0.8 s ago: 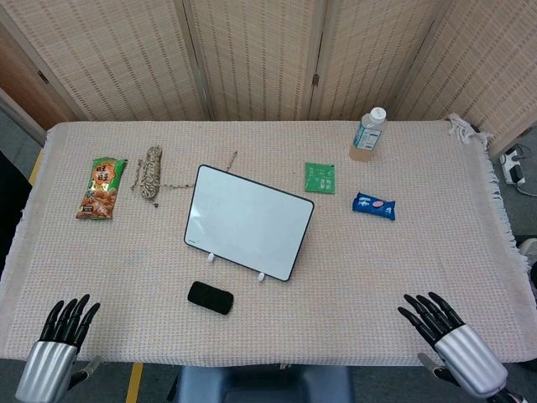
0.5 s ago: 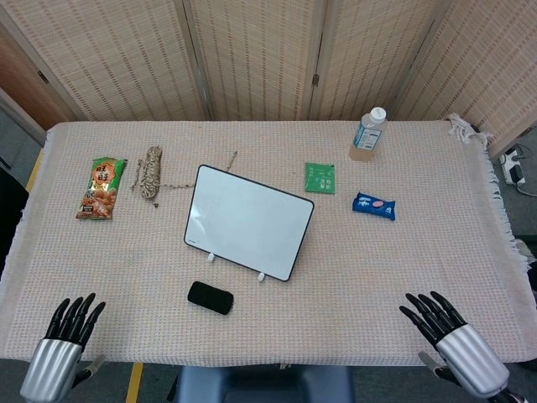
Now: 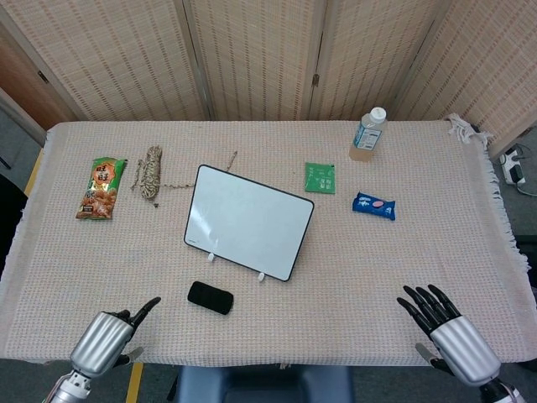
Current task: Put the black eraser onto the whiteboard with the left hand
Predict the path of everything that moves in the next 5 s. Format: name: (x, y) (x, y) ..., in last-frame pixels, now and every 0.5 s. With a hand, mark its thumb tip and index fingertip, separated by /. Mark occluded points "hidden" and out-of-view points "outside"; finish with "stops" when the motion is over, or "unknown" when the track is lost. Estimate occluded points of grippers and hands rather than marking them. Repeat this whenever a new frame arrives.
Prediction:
black eraser: (211, 298) (211, 298) (211, 298) (210, 298) (211, 296) (223, 273) (238, 246) (242, 228) (246, 231) stops
left robot hand: (141, 348)/(159, 298) (165, 329)/(185, 290) (178, 316)/(199, 285) (189, 305)/(210, 281) (192, 301)/(209, 282) (206, 281)/(218, 260) (225, 257)/(232, 234) (229, 239)/(235, 217) (233, 242)/(239, 219) (228, 251)/(235, 220) (183, 282)/(187, 241)
right robot hand: (417, 344)/(398, 299) (416, 343)/(396, 296) (415, 342)/(394, 296) (414, 341)/(393, 295) (414, 340)/(394, 293) (414, 341)/(394, 294) (415, 339)/(395, 291) (418, 336)/(399, 287) (420, 337)/(401, 288) (421, 339)/(402, 290) (418, 340)/(398, 292)

